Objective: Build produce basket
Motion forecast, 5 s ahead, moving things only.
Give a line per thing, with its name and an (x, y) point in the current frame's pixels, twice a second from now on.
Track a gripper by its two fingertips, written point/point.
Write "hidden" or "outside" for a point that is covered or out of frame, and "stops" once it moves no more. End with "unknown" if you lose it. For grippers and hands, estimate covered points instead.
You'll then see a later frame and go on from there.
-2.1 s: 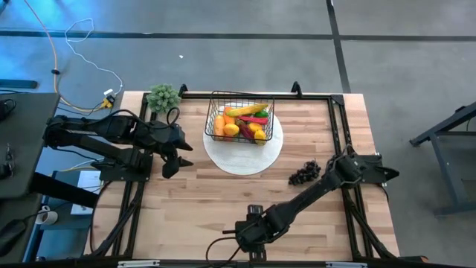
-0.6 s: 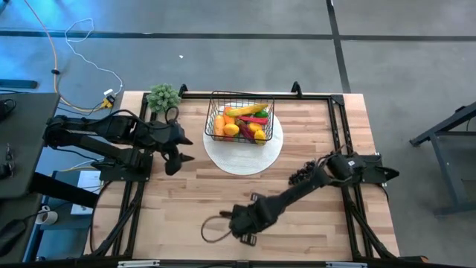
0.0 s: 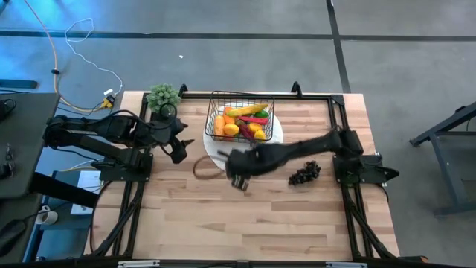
robot's left gripper: (188, 126)/(194, 140) (186, 122)/(193, 135) (184, 109)/(194, 121) (181, 98)/(192, 107) (177, 93)/(189, 102) (176, 93)/(188, 101) (177, 92)/(188, 101) (178, 90)/(190, 100) (183, 91)/(194, 101) (188, 94)/(199, 103) (187, 94)/(199, 103)
robot's right gripper: (239, 169)/(242, 163) (240, 141)/(242, 135) (239, 129)/(240, 124) (239, 128)/(241, 122) (241, 130)/(244, 121) (247, 119)/(251, 112) (264, 112)/(271, 106) (279, 122)/(286, 114) (292, 141)/(297, 132) (307, 158)/(309, 148) (314, 175)/(311, 163)

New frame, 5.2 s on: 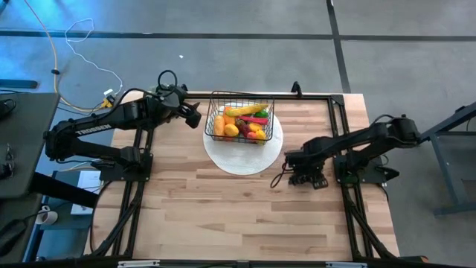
dark grape bunch: (305, 173) (305, 173) hidden (286, 170) (272, 151) (258, 120) (252, 124) (252, 127) stops
robot's left gripper: (187, 94)/(199, 103) (187, 94)/(199, 103) (188, 94)/(199, 103) (188, 94)/(198, 103) (188, 94)/(199, 104) (188, 95)/(199, 104) (188, 96)/(199, 104) (188, 96)/(199, 105) (188, 95)/(199, 104) (195, 105)/(204, 115) (192, 118)/(200, 128)
robot's right gripper: (313, 179)/(309, 168) (312, 182)/(309, 171) (304, 177)/(304, 176) (290, 174)/(290, 174) (274, 155)/(274, 155) (257, 121)/(257, 121) (253, 125)/(253, 125) (254, 122)/(254, 122) (256, 125)/(253, 119) (256, 121)/(255, 113) (250, 113)/(253, 105)

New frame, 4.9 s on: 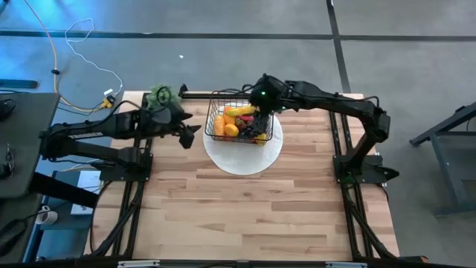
robot's left gripper: (193, 116)/(201, 126) (191, 128)/(196, 139) (189, 141)/(191, 152) (187, 146)/(187, 158) (189, 150)/(187, 163) stops
robot's right gripper: (252, 114)/(255, 106) (243, 109)/(248, 101) (251, 106)/(256, 100) (279, 94)/(282, 86) (304, 97)/(309, 89) (309, 115)/(313, 107) (303, 136)/(305, 129) (297, 146)/(299, 140) stops

